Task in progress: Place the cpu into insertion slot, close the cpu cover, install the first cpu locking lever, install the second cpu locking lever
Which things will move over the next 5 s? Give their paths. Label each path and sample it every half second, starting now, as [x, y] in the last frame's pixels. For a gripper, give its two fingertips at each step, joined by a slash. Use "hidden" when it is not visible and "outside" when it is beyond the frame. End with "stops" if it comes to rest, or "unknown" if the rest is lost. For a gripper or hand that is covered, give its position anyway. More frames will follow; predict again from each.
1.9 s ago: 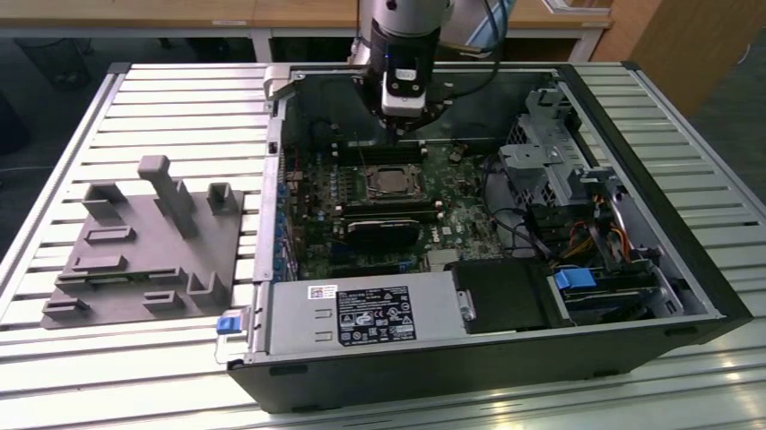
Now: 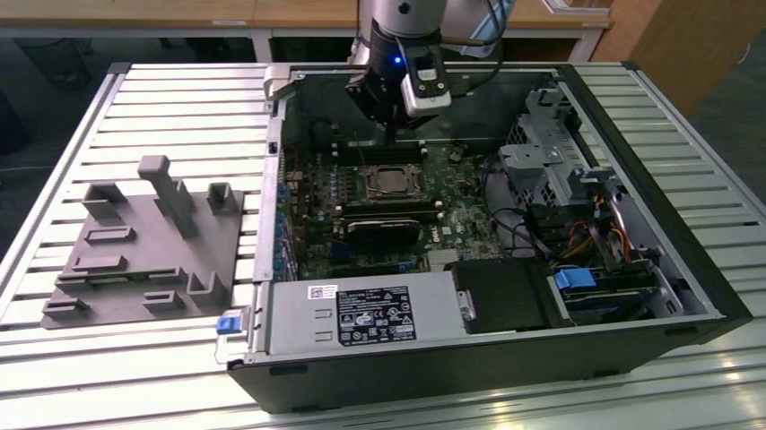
gripper: [391, 154]/[390, 154] [390, 154]/[390, 154] [390, 155]/[389, 155] [391, 155]/[391, 155] [394, 155]/[394, 155] [393, 156]/[393, 156] [391, 156]/[391, 156] [387, 156]/[386, 156] [378, 157]/[378, 157] [367, 157]/[367, 157] [358, 157]/[358, 157]

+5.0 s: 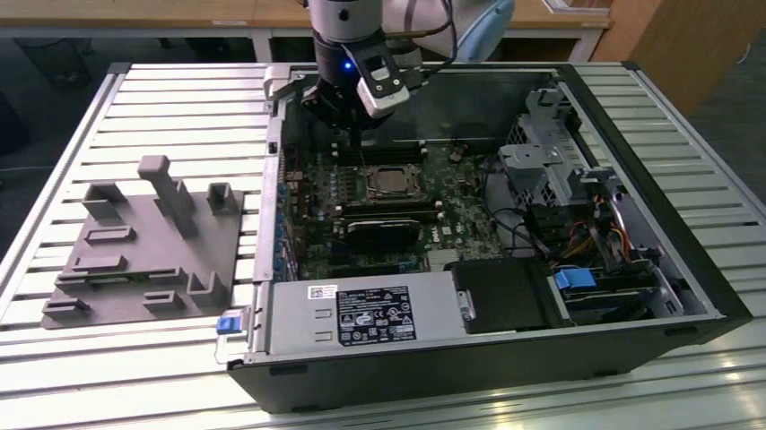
metal CPU locking lever: [363, 156] [363, 156] [363, 156] [363, 156] [364, 156] [364, 156] [365, 156] [366, 155] [371, 156] [375, 156] [380, 156]

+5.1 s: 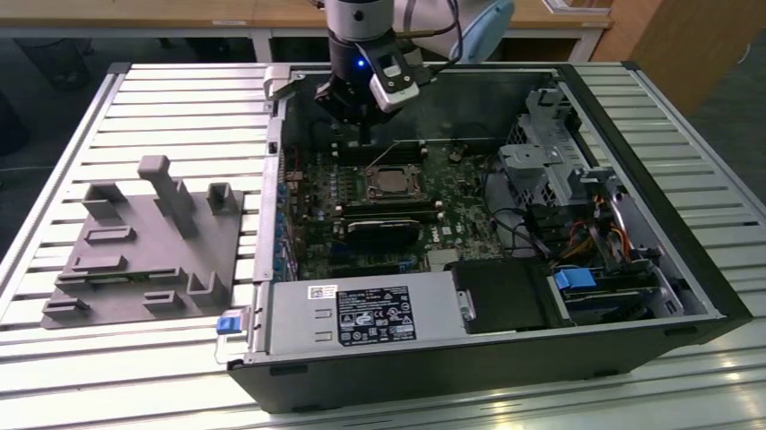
gripper: [367, 151]/[366, 151] [367, 151]/[367, 151] [369, 149]/[368, 149] [374, 152]/[374, 152] [380, 154]/[379, 154] [382, 155]/[382, 155] [386, 156]/[386, 156] [390, 158]/[389, 158] [393, 159]/[393, 159] stops

